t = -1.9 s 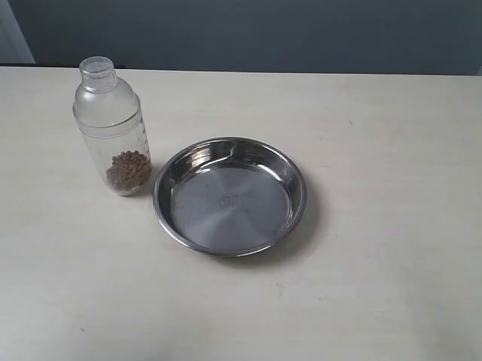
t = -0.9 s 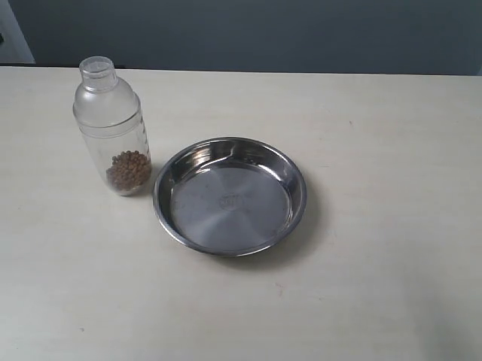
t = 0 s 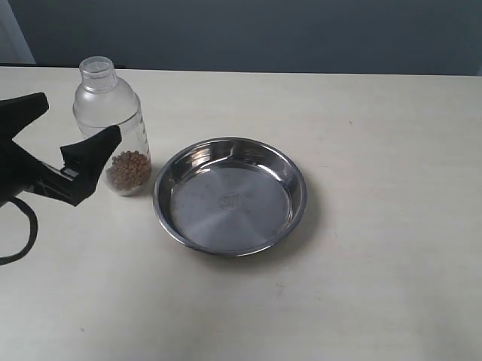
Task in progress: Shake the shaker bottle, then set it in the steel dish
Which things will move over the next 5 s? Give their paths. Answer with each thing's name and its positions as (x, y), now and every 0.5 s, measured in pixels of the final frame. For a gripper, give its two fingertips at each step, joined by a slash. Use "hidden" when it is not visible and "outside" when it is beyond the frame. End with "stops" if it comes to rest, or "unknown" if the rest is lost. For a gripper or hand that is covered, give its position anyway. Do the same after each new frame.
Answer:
clear shaker bottle with brown beads: (113, 127) (113, 127) (113, 125) (113, 125) (112, 123) (108, 106) (95, 27) (127, 72) (159, 9) (199, 80) (203, 98)
black robot gripper: (118, 129)/(45, 97) (133, 145)/(67, 121) (130, 121)/(61, 99) (143, 122)/(84, 101) (146, 124)/(89, 102) (146, 108)/(90, 89) (132, 24)/(73, 15) (177, 83)/(104, 56) (220, 21)/(147, 4) (248, 91)/(181, 62) (248, 112)/(189, 82)

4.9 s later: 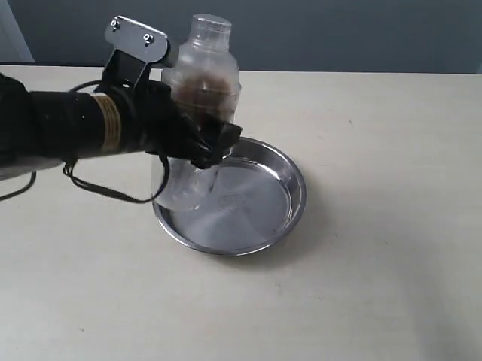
clear shaker bottle with brown beads: (197, 114) (229, 32) (224, 89) (233, 63) (240, 47) (227, 166) (234, 140) (237, 94) (228, 13) (235, 62) (237, 109)
black robot gripper: (240, 131)/(183, 100) (279, 36)/(212, 9) (273, 108)/(208, 75) (288, 72)/(218, 42) (299, 48)/(226, 20) (269, 183)/(211, 153) (278, 161)/(217, 131) (284, 112)/(219, 89) (280, 16)/(211, 12) (286, 75)/(218, 55) (285, 129)/(221, 98)

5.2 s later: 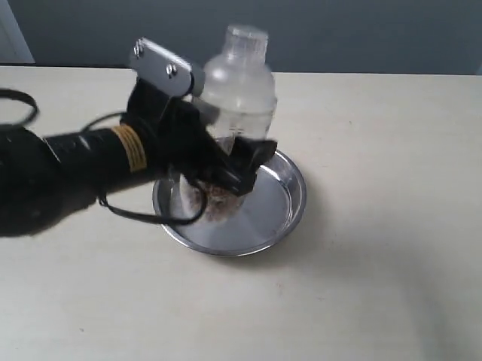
clear shaker bottle with brown beads: (230, 126) (229, 51) (225, 32) (229, 132) (245, 33) (240, 36) (238, 41) (246, 59) (239, 168) (238, 77) (238, 119)
black robot gripper: (276, 144)/(213, 114) (286, 46)/(213, 22) (282, 21)/(209, 0) (272, 150)/(212, 117) (305, 34)/(230, 8) (296, 41)/(224, 14) (290, 55)/(222, 23) (301, 67)/(230, 38) (279, 183)/(223, 153) (288, 90)/(221, 61) (280, 140)/(220, 109)

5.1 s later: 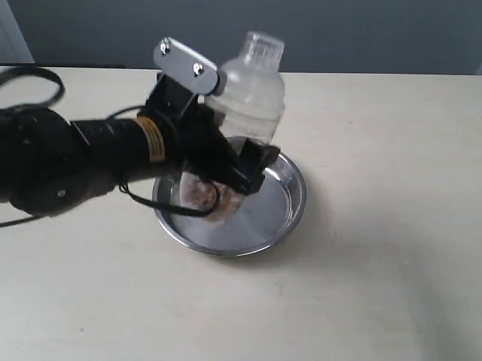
clear shaker bottle with brown beads: (238, 128) (232, 96) (236, 110) (235, 92) (232, 89) (238, 112) (239, 132) (235, 141) (233, 153) (232, 154) (229, 155)
black robot gripper: (279, 150)/(220, 118) (279, 114)/(215, 84) (281, 127)/(217, 98) (283, 107)/(215, 81) (281, 106)/(212, 80) (283, 128)/(218, 101) (282, 144)/(221, 118) (277, 154)/(217, 126) (276, 167)/(216, 138) (275, 158)/(214, 128) (273, 140)/(210, 106)

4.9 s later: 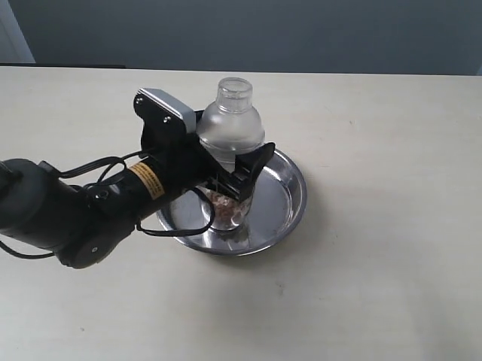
black robot gripper: (273, 145)/(211, 111) (270, 122)/(206, 87) (227, 75)/(152, 52) (158, 12)/(66, 9) outside outside outside outside outside outside outside

